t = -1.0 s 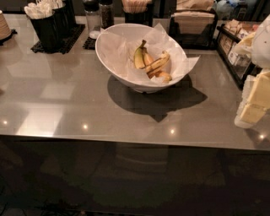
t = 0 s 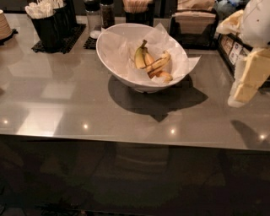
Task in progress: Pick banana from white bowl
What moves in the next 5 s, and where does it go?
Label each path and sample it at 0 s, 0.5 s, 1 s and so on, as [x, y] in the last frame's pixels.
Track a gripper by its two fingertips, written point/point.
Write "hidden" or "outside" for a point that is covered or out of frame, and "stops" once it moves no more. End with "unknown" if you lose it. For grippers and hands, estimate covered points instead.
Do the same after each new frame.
robot gripper: [233, 104]/[218, 30] [215, 76]/[189, 8] [200, 56]/[178, 0] [190, 57]/[168, 3] [181, 57]/[158, 6] [174, 57]/[151, 8] [173, 56]/[151, 8] [166, 64]/[145, 21] [159, 75]/[140, 36] [152, 76]/[138, 50] [150, 76]/[138, 58]

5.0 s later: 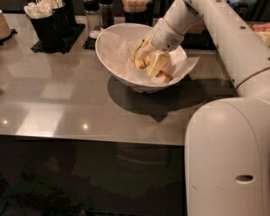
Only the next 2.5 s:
brown-spotted yellow banana: [157, 64] [157, 64] [155, 64] [155, 62] [163, 55] [174, 46]
robot gripper: [150, 76]/[138, 58] [149, 77]/[137, 63] [148, 77]/[139, 67] [149, 74]/[143, 62] [158, 65]/[153, 51] [171, 54]/[166, 38]

